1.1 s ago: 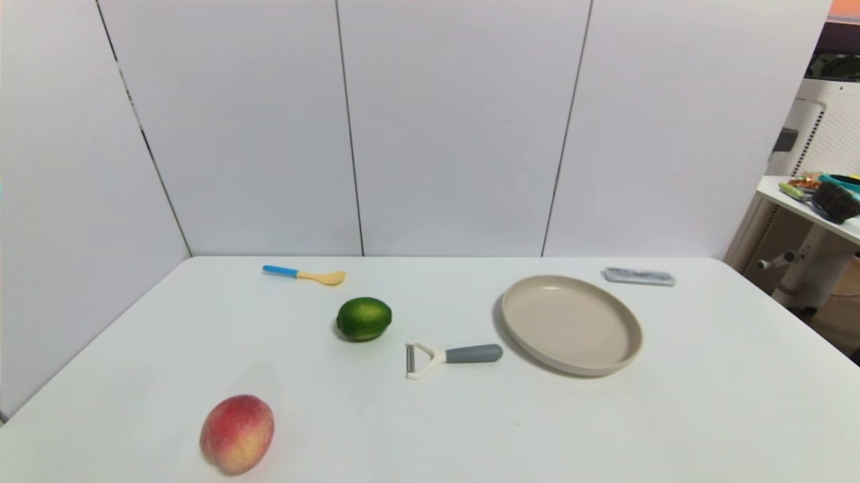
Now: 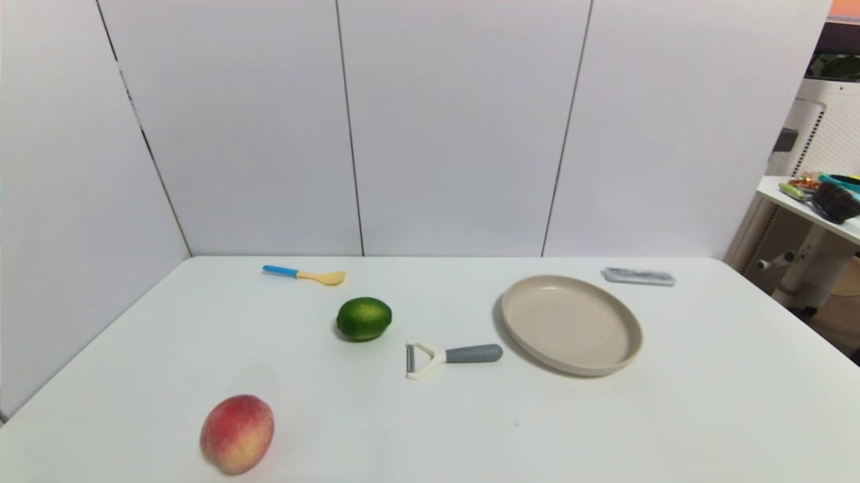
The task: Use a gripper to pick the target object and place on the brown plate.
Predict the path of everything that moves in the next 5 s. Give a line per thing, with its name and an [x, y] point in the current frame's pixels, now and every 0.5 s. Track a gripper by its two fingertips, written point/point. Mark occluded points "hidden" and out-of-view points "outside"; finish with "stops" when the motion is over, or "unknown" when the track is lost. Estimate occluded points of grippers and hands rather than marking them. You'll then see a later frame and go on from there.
red and yellow peach: [236, 433] [236, 433] [236, 433] [236, 433] [236, 433] [237, 432] [237, 431] [242, 421] [308, 306] [478, 248] [543, 278]
robot's left gripper: outside [83, 338]/[131, 422] [178, 392]/outside [220, 371]/[215, 447] [226, 375]/[223, 446] [232, 384]/[229, 452] [239, 394]/[236, 459] [243, 402]/[241, 450] [313, 282]/[323, 321] [471, 228]/[501, 257] [529, 262]/[559, 292]

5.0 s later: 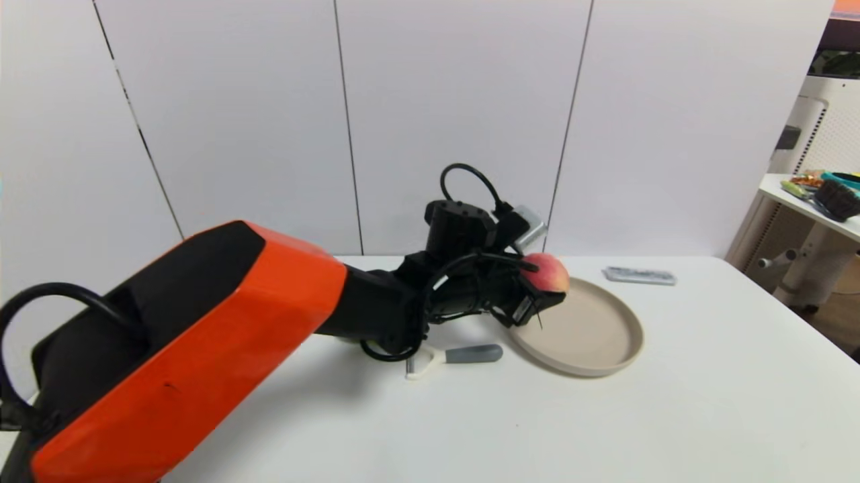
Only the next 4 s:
red and yellow peach: [543, 278] [537, 307] [548, 302] stops
robot's left gripper: [529, 262]/[559, 292] [532, 279]/[568, 316] [494, 257]/[538, 301] [254, 291]/[298, 347] [60, 409]/[140, 462] outside outside stops

